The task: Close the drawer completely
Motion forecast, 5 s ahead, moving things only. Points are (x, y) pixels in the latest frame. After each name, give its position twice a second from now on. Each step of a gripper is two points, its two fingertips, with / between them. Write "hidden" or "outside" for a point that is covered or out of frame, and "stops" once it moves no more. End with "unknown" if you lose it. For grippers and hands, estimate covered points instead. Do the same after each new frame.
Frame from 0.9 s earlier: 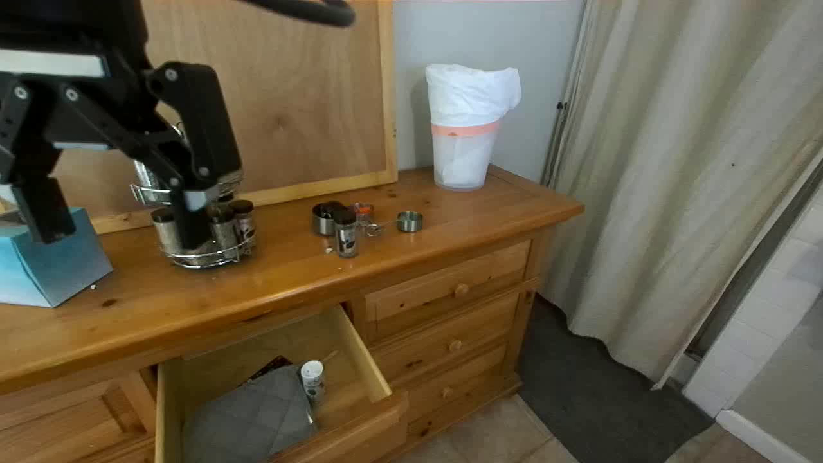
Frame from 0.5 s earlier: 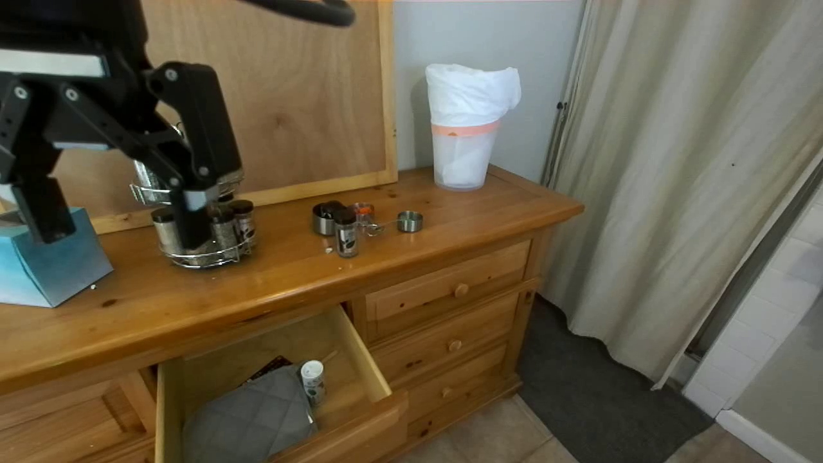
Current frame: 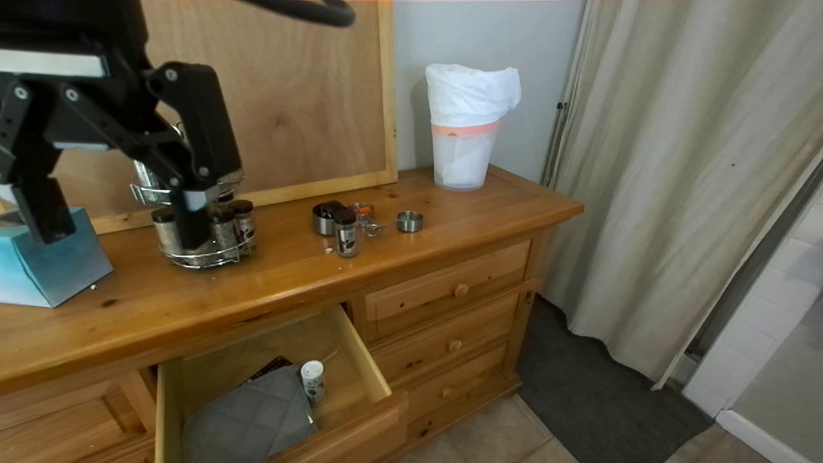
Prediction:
gripper: (202, 242)/(76, 237) (180, 283)/(38, 287) (230, 343)/(95, 375) (330, 353)/(225, 387) (355, 385)/(260, 418) (353, 386)/(259, 419) (343, 396)/(266, 429) (306, 451)/outside outside outside outside

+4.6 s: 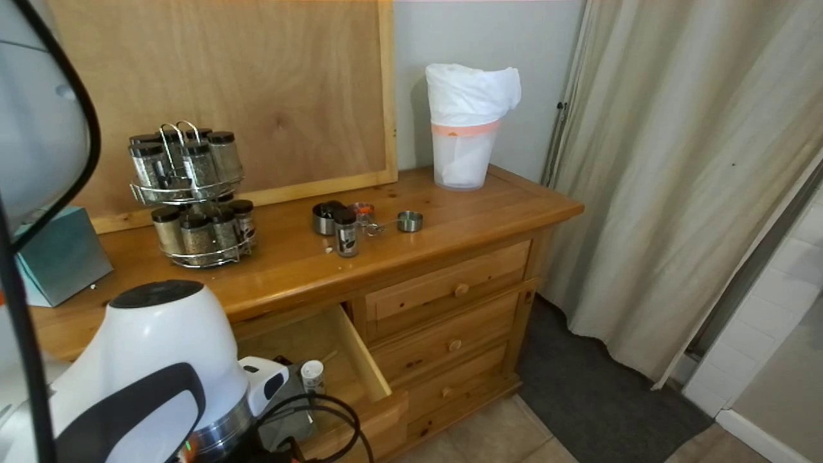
wooden drawer with round knob: (275, 397) (275, 397) (275, 397) (274, 395) (266, 382) (258, 370) (253, 363) stops
gripper: outside outside outside outside (327, 418)/(276, 440) (313, 377)/(266, 397) (302, 351)/(258, 369) (297, 345)/(254, 360) (303, 352)/(259, 366) (297, 390)/(241, 402) (282, 439)/(216, 449)

